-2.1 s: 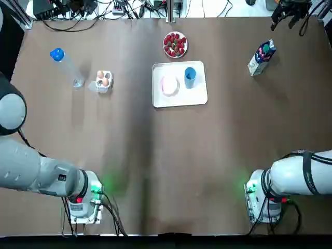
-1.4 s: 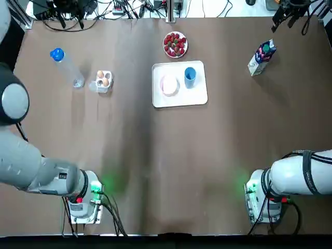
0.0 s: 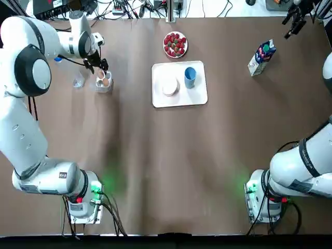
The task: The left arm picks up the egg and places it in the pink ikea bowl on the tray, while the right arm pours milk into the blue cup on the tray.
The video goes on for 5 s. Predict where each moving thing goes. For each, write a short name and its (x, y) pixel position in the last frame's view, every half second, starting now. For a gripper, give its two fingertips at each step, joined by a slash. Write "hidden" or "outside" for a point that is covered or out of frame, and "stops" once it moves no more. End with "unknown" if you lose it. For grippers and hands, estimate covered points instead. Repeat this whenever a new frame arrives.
brown egg: (101, 74) (101, 74) (101, 74) (100, 74) (100, 72) (98, 66) (98, 58) (118, 51) (144, 62) (163, 71) (168, 80)
left gripper: (93, 73)/(106, 74) (96, 76)/(105, 77) (97, 76)/(105, 77) (97, 76)/(105, 76) (97, 75)/(104, 75) (95, 69)/(103, 70) (94, 60)/(102, 60) (115, 53)/(123, 52) (140, 64)/(148, 63) (160, 74)/(168, 71) (163, 82)/(172, 80)
right gripper: (283, 24)/(286, 38) (283, 27)/(286, 43) (275, 38)/(279, 55) (269, 45)/(274, 62) (266, 48)/(270, 65) (264, 49)/(269, 65) (263, 50)/(268, 66) (263, 51)/(267, 66) (263, 51)/(267, 66) (262, 53)/(266, 67) (261, 54)/(265, 67)

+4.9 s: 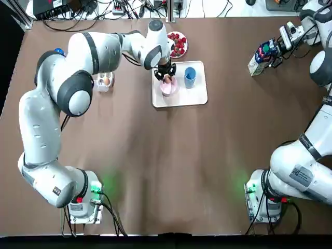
blue and white milk carton: (261, 58) (261, 58) (259, 55) (250, 52) (238, 48) (225, 50) (217, 59) (212, 64) (212, 66) (214, 68) (212, 70)
left gripper: (163, 82)/(172, 80) (162, 82)/(174, 78) (151, 66)/(165, 61) (125, 47)/(141, 44) (94, 32)/(111, 34) (74, 19)/(91, 24) (68, 14)/(85, 19) (66, 14)/(84, 18) (66, 15)/(84, 20) (66, 18)/(84, 23) (66, 18)/(84, 23)
right gripper: (261, 53)/(265, 67) (260, 54)/(263, 66) (257, 52)/(261, 63) (249, 48)/(253, 58) (238, 44)/(241, 54) (226, 46)/(229, 56) (218, 54)/(220, 64) (213, 59)/(215, 70) (213, 61)/(214, 72) (214, 63)/(215, 74) (212, 65)/(213, 75)

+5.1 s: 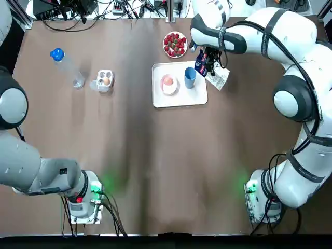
blue and white milk carton: (212, 70) (212, 69) (213, 66) (226, 57) (238, 48) (249, 43) (255, 46) (261, 49) (261, 56) (262, 60) (262, 61)
right gripper: (212, 65)/(213, 76) (212, 64)/(213, 75) (213, 61)/(214, 72) (226, 52)/(228, 63) (238, 44)/(241, 53) (249, 39)/(252, 49) (254, 42)/(257, 53) (260, 45)/(263, 57) (259, 52)/(262, 64) (260, 55)/(264, 67) (262, 55)/(267, 68)

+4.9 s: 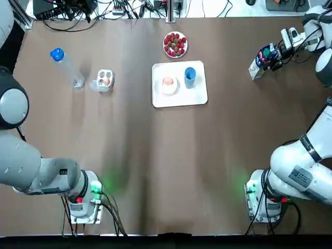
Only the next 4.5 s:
right gripper: (260, 56)/(265, 69) (266, 52)/(271, 65) (272, 48)/(276, 62) (278, 44)/(281, 58) (273, 35)/(275, 46) (269, 25)/(268, 34) (263, 16)/(260, 24) (256, 13)/(261, 17) (257, 18)/(274, 16) (265, 22)/(284, 22)

